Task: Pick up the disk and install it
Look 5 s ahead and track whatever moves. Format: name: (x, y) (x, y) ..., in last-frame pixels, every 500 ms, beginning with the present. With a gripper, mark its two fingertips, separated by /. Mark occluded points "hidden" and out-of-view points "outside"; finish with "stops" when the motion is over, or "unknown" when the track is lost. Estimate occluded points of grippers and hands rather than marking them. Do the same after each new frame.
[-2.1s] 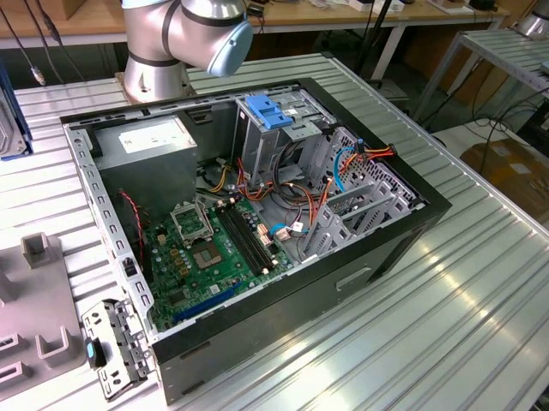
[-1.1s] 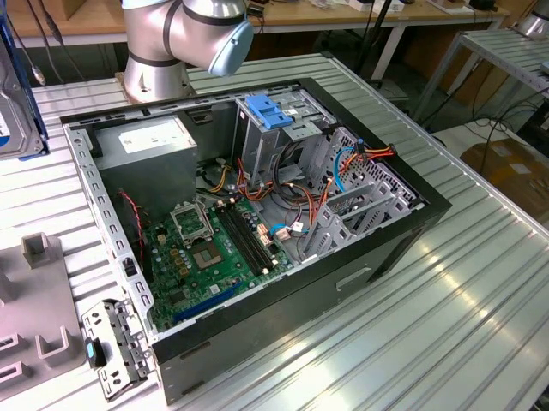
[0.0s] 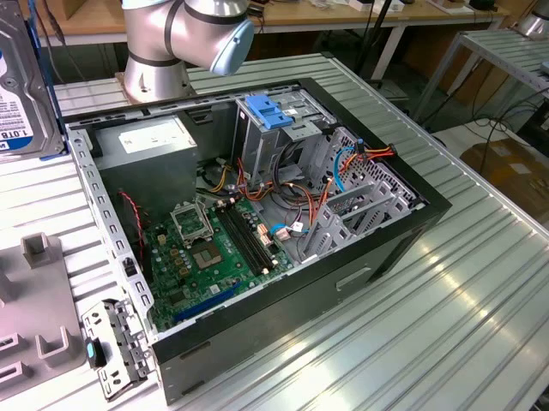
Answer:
hard disk in blue caddy: (0, 88) (8, 88) (16, 88) (24, 87) (34, 87) (45, 86) (60, 85) (75, 84) (88, 83) (100, 82) (113, 81)
gripper: outside outside outside outside outside outside outside (14, 48)/(17, 67) (36, 47)/(40, 65) (51, 46)/(56, 64) (71, 45)/(76, 63)

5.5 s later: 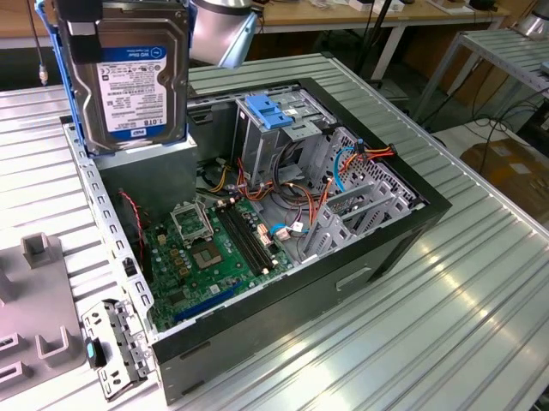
hard disk in blue caddy: (126, 80) (146, 78) (162, 77) (175, 76) (197, 75) (211, 74) (215, 76) (218, 78) (221, 81) (226, 87) (230, 93)
gripper: (82, 45)/(88, 62) (101, 44)/(108, 61) (119, 44)/(126, 61) (135, 44)/(143, 60) (156, 44)/(165, 60) (178, 44)/(187, 60) (183, 49)/(192, 65) (183, 49)/(193, 65) (184, 50)/(193, 66) (184, 50)/(193, 66) (187, 54)/(197, 71)

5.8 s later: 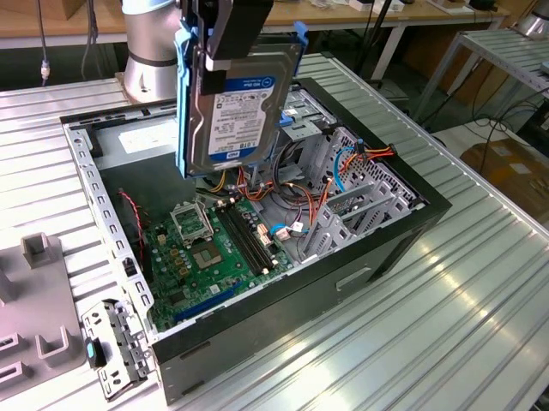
hard disk in blue caddy: (237, 103) (246, 105) (255, 107) (265, 107) (276, 105) (287, 103) (289, 102) (292, 103) (296, 105) (299, 107) (303, 109)
gripper: (201, 73)/(211, 91) (206, 80)/(217, 99) (217, 80)/(228, 99) (229, 79)/(241, 97) (244, 77)/(257, 94) (257, 75)/(270, 92) (261, 74)/(273, 91) (261, 74)/(274, 91) (261, 74)/(274, 91) (264, 77)/(277, 94) (269, 83)/(282, 100)

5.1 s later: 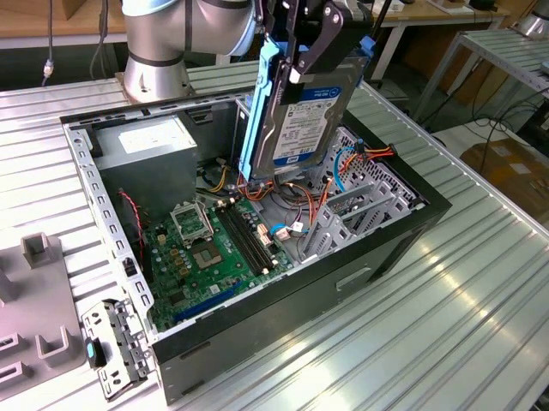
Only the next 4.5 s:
hard disk in blue caddy: (304, 110) (312, 112) (317, 113) (318, 114) (325, 119) (338, 123) (352, 123) (362, 121) (368, 120) (370, 120)
gripper: (271, 83)/(284, 101) (282, 86)/(296, 103) (290, 88)/(304, 105) (290, 88)/(304, 105) (297, 97)/(312, 115) (309, 102)/(324, 119) (326, 100)/(341, 117) (341, 98)/(356, 114) (348, 96)/(363, 112) (350, 96)/(365, 112)

